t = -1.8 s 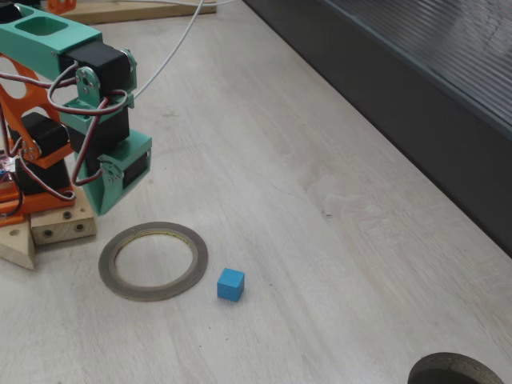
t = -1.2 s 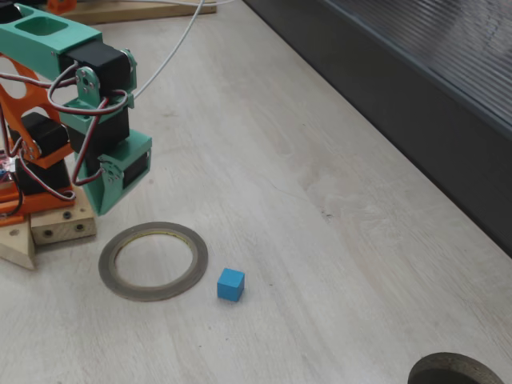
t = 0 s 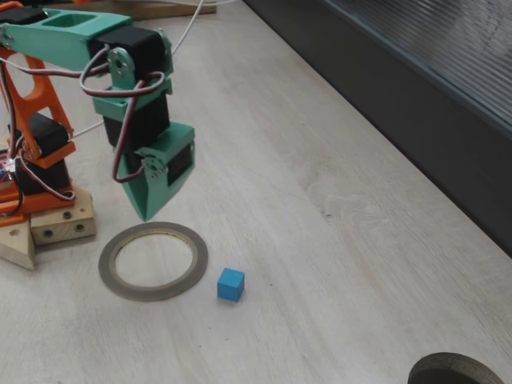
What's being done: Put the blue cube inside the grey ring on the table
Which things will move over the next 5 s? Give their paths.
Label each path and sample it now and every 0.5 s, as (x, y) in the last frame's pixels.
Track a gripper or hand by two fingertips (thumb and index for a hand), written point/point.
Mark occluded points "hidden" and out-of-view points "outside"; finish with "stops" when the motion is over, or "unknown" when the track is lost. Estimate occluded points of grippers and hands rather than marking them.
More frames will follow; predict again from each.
blue cube: (230, 285) (230, 285) (230, 285) (230, 285) (230, 285) (230, 285) (230, 285) (230, 285) (226, 284) (221, 283) (213, 281)
hand on the left: outside outside outside outside (93, 5)/(97, 18) (92, 4)/(96, 18) (94, 6)/(97, 22) (99, 9)/(98, 28) (102, 15)/(104, 33) (103, 18)/(111, 34) (103, 14)/(110, 34)
gripper: (168, 230)/(167, 230) (195, 259)/(194, 260) (207, 276)/(206, 277) (239, 297)/(238, 298) (239, 297)/(238, 298) (239, 298)/(238, 299) (239, 298)/(235, 303) (204, 276)/(171, 313) (204, 277)/(170, 314) (191, 290)/(157, 327) (192, 292)/(167, 319)

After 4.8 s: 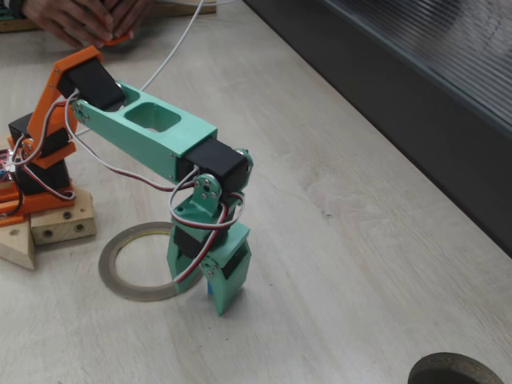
blue cube: (221, 283) (208, 278) (207, 272) (209, 260) (210, 247) (180, 226) (142, 214) (145, 228) (151, 236) (146, 237) (153, 244)
hand on the left: (104, 16)/(112, 34) (103, 13)/(110, 32) (101, 6)/(108, 22) outside outside outside outside outside outside outside outside
hand on the right: (106, 11)/(112, 26) (106, 7)/(110, 22) (106, 3)/(110, 16) outside outside outside outside (78, 5)/(81, 19) (79, 7)/(82, 24) stops
gripper: (192, 291)/(158, 327) (193, 292)/(177, 308) (193, 291)/(178, 308) (205, 277)/(189, 294) (206, 273)/(189, 290) (191, 256)/(174, 272) (136, 233)/(119, 248) (149, 256)/(133, 271) (141, 254)/(124, 268) (139, 255)/(123, 269) (148, 263)/(131, 278)

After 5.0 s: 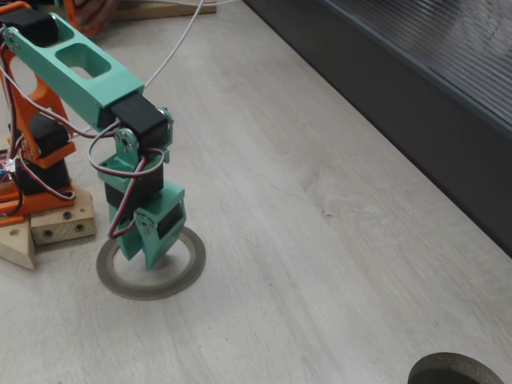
hand on the right: (80, 8)/(84, 26) (82, 8)/(86, 26) (79, 8)/(84, 26) (77, 6)/(83, 23) (79, 2)/(83, 10) outside outside outside outside outside outside
gripper: (148, 263)/(131, 278) (148, 263)/(132, 278) (148, 263)/(131, 278) (135, 251)/(97, 284) (145, 250)/(107, 284) (131, 221)/(90, 254) (131, 219)/(89, 252) (126, 214)/(83, 246) (125, 215)/(96, 237) (125, 214)/(124, 214) (125, 214)/(124, 214)

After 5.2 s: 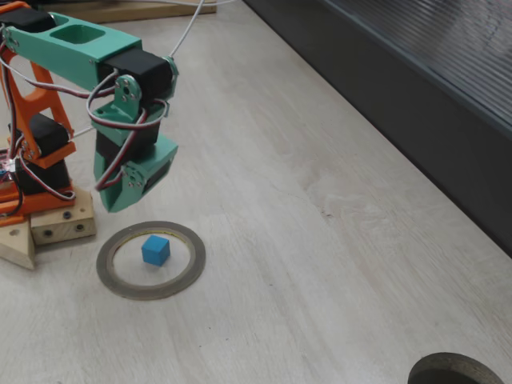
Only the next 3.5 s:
gripper: (126, 213)/(125, 213) (102, 200)/(101, 200) (91, 196)/(90, 197) (100, 216)/(99, 216) stops

